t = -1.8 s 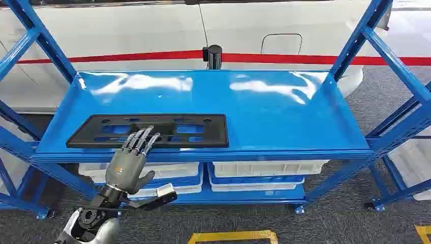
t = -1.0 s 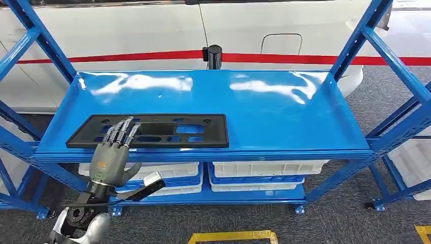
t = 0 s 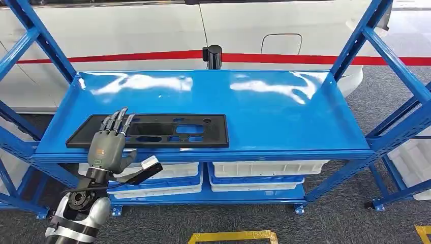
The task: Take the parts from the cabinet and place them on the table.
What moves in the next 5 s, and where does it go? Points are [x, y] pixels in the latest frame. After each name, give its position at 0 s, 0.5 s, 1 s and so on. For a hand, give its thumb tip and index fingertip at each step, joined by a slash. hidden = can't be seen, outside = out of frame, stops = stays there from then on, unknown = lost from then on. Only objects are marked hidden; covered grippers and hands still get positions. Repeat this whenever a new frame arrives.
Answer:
black license plate holder: [150, 131] [150, 131] [150, 131] [151, 131] [151, 131] [150, 131] [154, 128] [158, 124] [162, 121] [163, 122] [164, 124]
left robot hand: [135, 152]/[134, 114] [135, 150]/[136, 111] [135, 146]/[135, 117] [133, 141]/[132, 127] [132, 140]/[132, 127] [131, 140]/[131, 126] [131, 137]/[132, 123] [132, 135]/[134, 120] [132, 132]/[135, 117] stops

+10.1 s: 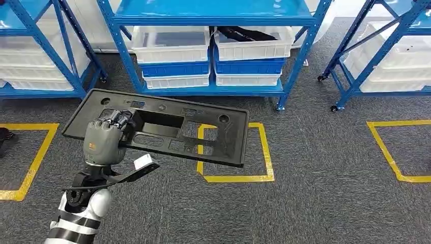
black license plate holder: [158, 127] [160, 131] [158, 130] [163, 134] [171, 135] [179, 135] [184, 134] [187, 137] [189, 140] [188, 143] [186, 143]
left robot hand: [129, 135]/[131, 120] [129, 139]/[132, 124] [128, 138]/[131, 123] [131, 140]/[135, 124] [136, 138]/[141, 122] [142, 135]/[147, 120] [145, 132]/[152, 119] [147, 132]/[154, 120] [148, 134]/[155, 122] [147, 137]/[154, 125] [145, 137]/[153, 125]

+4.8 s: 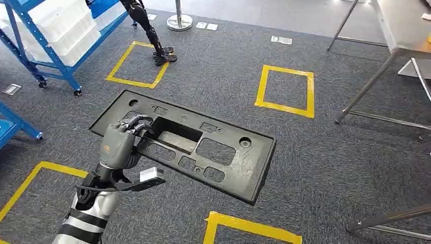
black license plate holder: [186, 144] [185, 143] [184, 143] [184, 144] [187, 146] [192, 148] [193, 147] [195, 148] [197, 147] [199, 145] [207, 140]
left robot hand: [145, 137]/[153, 125] [145, 137]/[152, 125] [144, 137]/[152, 125] [144, 138]/[152, 126] [147, 139]/[155, 128] [150, 140]/[157, 128] [151, 137]/[159, 125] [152, 137]/[161, 125] [153, 136]/[162, 123] [154, 133]/[164, 121] [159, 128]/[169, 116]

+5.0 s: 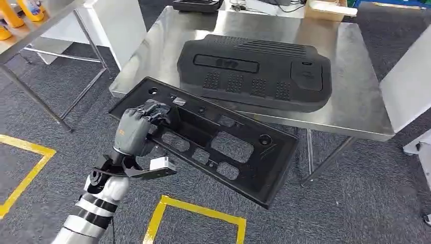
black license plate holder: [207, 140] [209, 139] [211, 139] [211, 139] [212, 140] [212, 140] [213, 140] [213, 141] [214, 141] [216, 141] [219, 142]
left robot hand: [159, 128]/[169, 116] [161, 127]/[171, 116] [162, 127]/[172, 115] [163, 127]/[173, 116] [164, 127]/[174, 116] [164, 128]/[174, 117] [164, 128]/[175, 117] [164, 129]/[175, 118] [166, 129]/[177, 118] [168, 130]/[178, 119] [170, 130]/[181, 118]

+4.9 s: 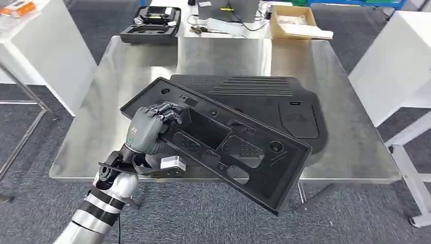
black license plate holder: [219, 142] [220, 139] [222, 131] [228, 118] [240, 113] [247, 120] [245, 124] [241, 123] [236, 123] [227, 119] [225, 117]
left robot hand: [170, 131]/[181, 119] [171, 126]/[182, 115] [174, 120]/[186, 109] [185, 110]/[197, 99] [205, 106]/[215, 94] [218, 111]/[228, 99] [219, 115]/[229, 104] [216, 114]/[226, 103] [213, 115]/[222, 104] [203, 112]/[213, 101] [201, 111]/[210, 100]

